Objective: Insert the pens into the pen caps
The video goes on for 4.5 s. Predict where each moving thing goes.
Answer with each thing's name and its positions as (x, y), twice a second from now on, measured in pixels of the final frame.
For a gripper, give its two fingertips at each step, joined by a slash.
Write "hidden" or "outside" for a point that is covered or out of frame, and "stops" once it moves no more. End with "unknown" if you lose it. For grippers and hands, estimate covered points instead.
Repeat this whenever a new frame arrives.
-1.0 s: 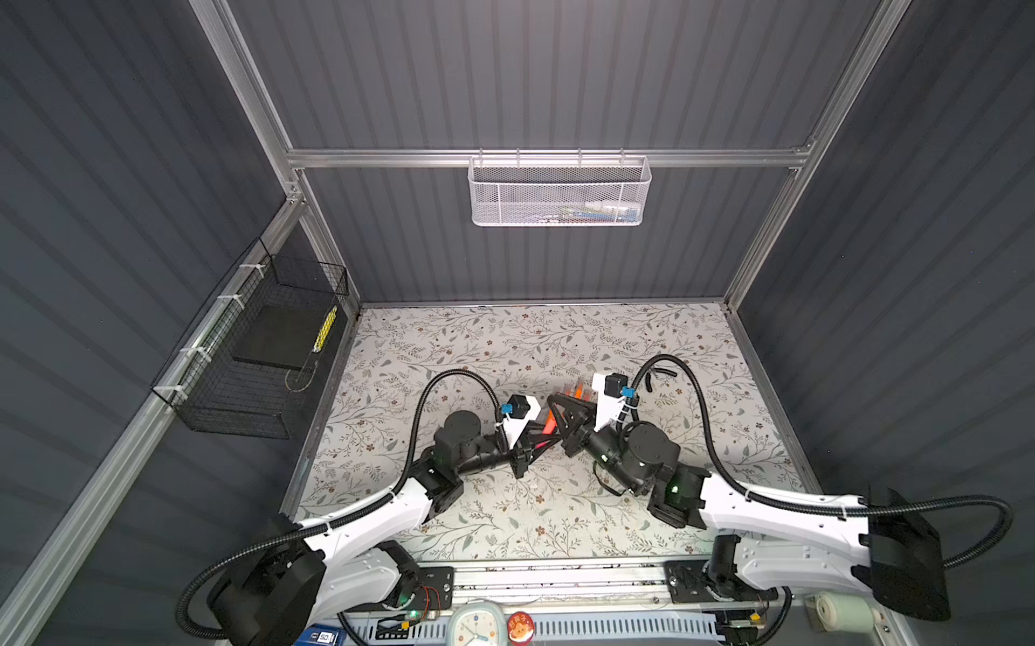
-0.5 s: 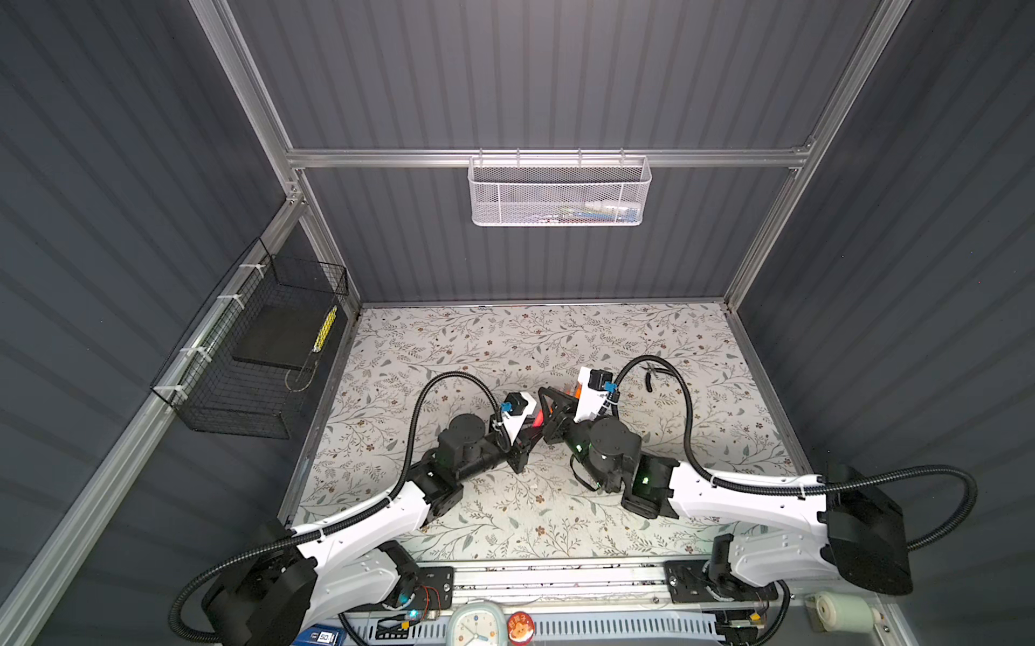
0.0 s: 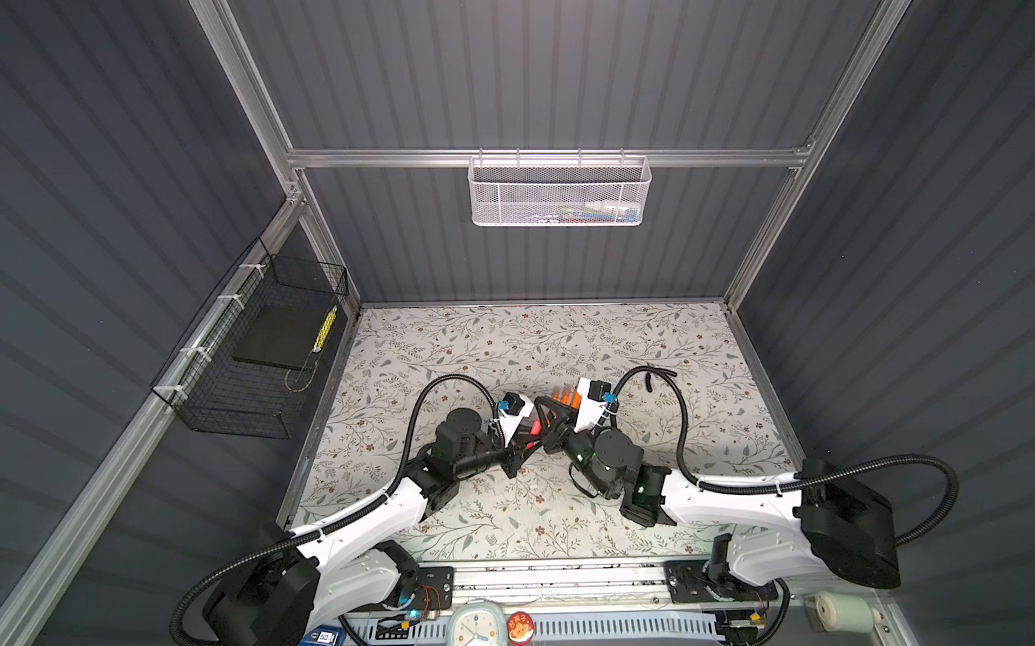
pink-red pen: (534, 433) (532, 434) (499, 403) hidden hidden (527, 418) stops
robot's left gripper: (541, 429)/(544, 433) (542, 429)/(545, 433) (503, 407)/(507, 408) (517, 415)/(522, 416) (516, 416)/(527, 417) (490, 378)/(529, 380) (396, 399)/(437, 389) (383, 407)/(422, 399) (388, 402)/(427, 395) (390, 400)/(428, 394)
robot's right gripper: (534, 404)/(538, 403) (534, 401)/(538, 400) (570, 414)/(592, 416) (612, 417)/(645, 426) (625, 411)/(667, 423) (660, 363)/(706, 375) (683, 383)/(729, 394) (679, 390)/(722, 396) (675, 381)/(716, 386) (676, 381)/(716, 386)

